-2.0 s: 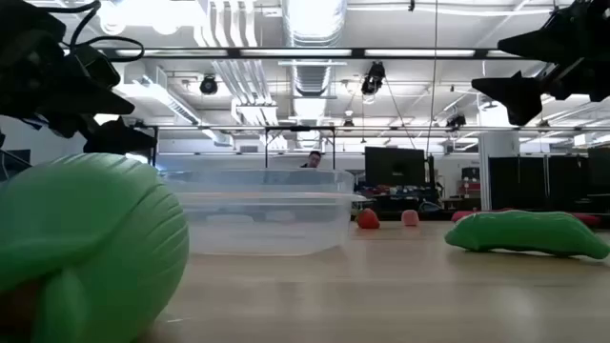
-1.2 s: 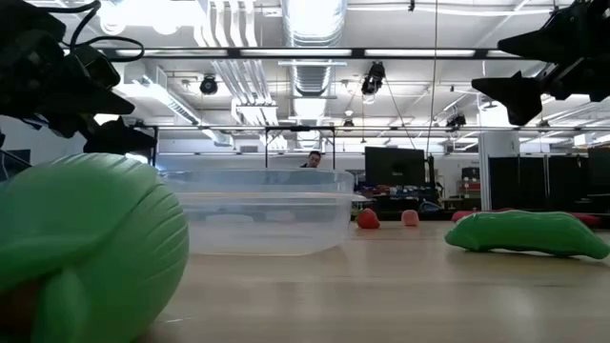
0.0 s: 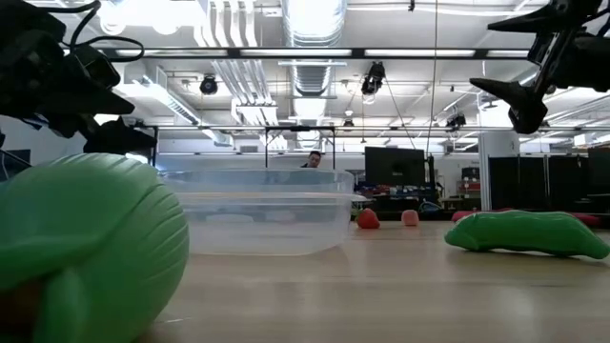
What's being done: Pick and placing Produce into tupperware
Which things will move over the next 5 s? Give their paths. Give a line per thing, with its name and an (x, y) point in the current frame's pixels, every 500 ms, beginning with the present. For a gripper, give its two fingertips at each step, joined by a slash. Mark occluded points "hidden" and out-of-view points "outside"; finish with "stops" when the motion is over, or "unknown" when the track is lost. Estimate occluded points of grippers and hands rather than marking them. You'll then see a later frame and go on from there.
robot's left gripper: (152, 144)/(131, 116) (152, 144)/(131, 116) (153, 144)/(131, 116) (164, 96)/(145, 51) (167, 41)/outside (160, 68)/(143, 23) (116, 63)/(88, 9) outside (84, 67)/(6, 25) outside outside

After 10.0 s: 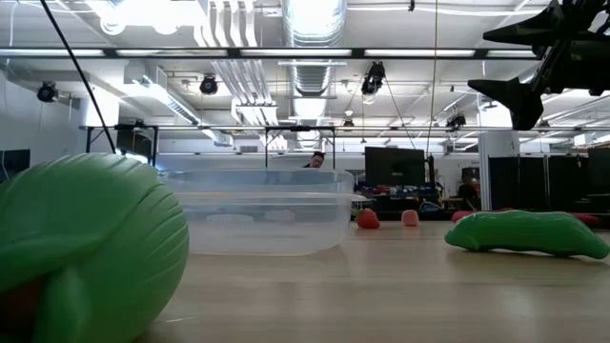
round red toy fruit: hidden hidden hidden hidden hidden (153, 88) (210, 114) (234, 156) (234, 198) (234, 207) (234, 207)
robot's left gripper: outside outside outside outside (55, 86)/(33, 45) (179, 97)/(174, 76) (235, 112)/(229, 84) (251, 167)/(251, 145) (227, 134)/(215, 111) (188, 143)/(158, 128) (178, 179)/(154, 173)

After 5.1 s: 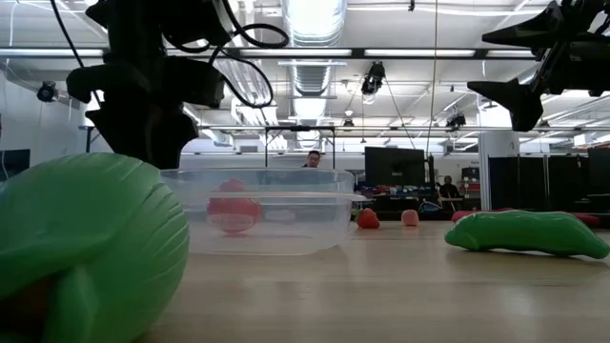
red toy strawberry: hidden hidden hidden hidden hidden hidden hidden hidden hidden (206, 151) (201, 205)
robot's left gripper: (176, 179)/(152, 172) (177, 178)/(154, 172) (171, 192)/(148, 189) (175, 201)/(156, 202) (176, 200)/(154, 202) (168, 202)/(151, 201) (171, 211)/(154, 213) (166, 214)/(154, 216) (180, 162)/(171, 160) (222, 127)/(211, 115) (232, 152)/(223, 144)

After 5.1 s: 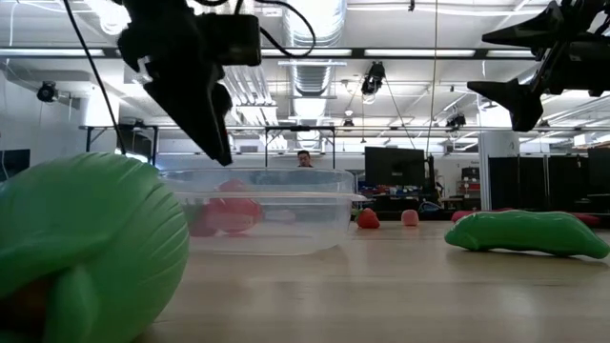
brown toy potato: hidden hidden hidden hidden hidden hidden hidden (216, 145) (227, 117) (227, 119) (208, 153)
robot's left gripper: (229, 145)/(220, 136) (106, 116)/(101, 117) (97, 139)/(127, 145) (76, 177)/(115, 181) (65, 193)/(107, 195) (73, 207)/(114, 206) (73, 211)/(110, 212) (181, 181)/(203, 168) (241, 110)/(247, 71) (252, 120)/(238, 79) (218, 129)/(210, 103)

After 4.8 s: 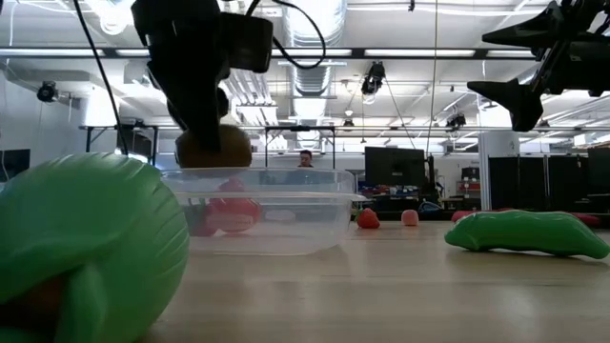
brown toy potato: (213, 153) (199, 152) (267, 207) (297, 207) (297, 207) (296, 207) stops
robot's left gripper: (220, 146)/(216, 129) (209, 145)/(201, 116) (241, 112)/(241, 83) (277, 145)/(280, 141) (287, 189)/(289, 191) (290, 202)/(291, 204) (291, 202)/(292, 204) (288, 205)/(290, 208) (287, 209)/(288, 212) (291, 203)/(292, 206) (283, 118)/(282, 112)

